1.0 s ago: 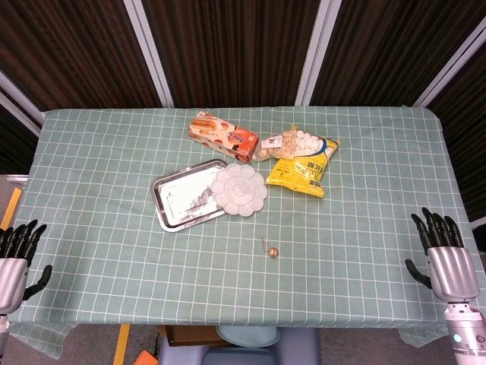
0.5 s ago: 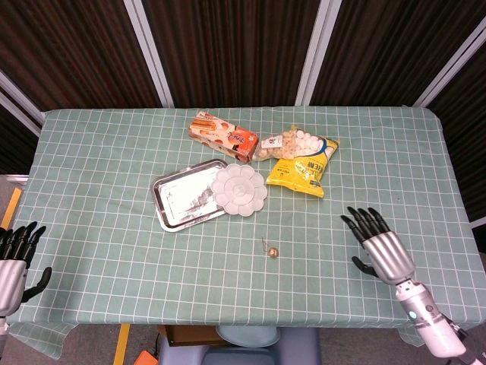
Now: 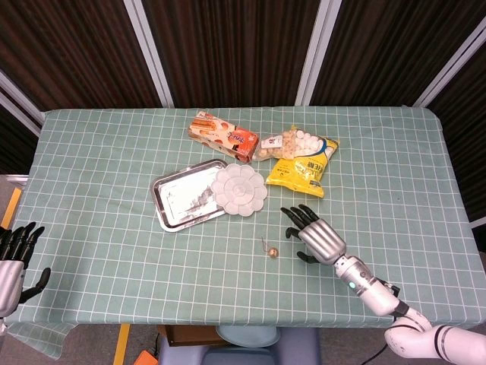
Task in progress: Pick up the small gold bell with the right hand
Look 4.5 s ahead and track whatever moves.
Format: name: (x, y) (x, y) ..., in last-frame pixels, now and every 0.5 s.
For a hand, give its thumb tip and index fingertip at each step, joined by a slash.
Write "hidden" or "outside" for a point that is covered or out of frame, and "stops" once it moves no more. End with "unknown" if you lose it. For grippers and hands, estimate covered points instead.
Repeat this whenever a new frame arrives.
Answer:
small gold bell: (273, 252) (273, 252) (273, 252) (273, 252) (274, 248) (274, 239) (273, 239) (269, 244) (266, 247) (267, 249)
left robot hand: (48, 269)/(43, 228) (46, 268)/(40, 227) (45, 269)/(39, 227) (45, 270)/(39, 228) (44, 270)/(38, 228) (44, 271)/(39, 230) (40, 271)/(34, 230) stops
right robot hand: (298, 253)/(288, 236) (282, 255)/(276, 245) (275, 253)/(272, 248) (275, 253)/(273, 249) (276, 250)/(274, 246) (275, 242)/(275, 238) (274, 242)/(274, 238) (270, 245)/(269, 242) (269, 249)/(267, 245) (270, 249)/(264, 243)

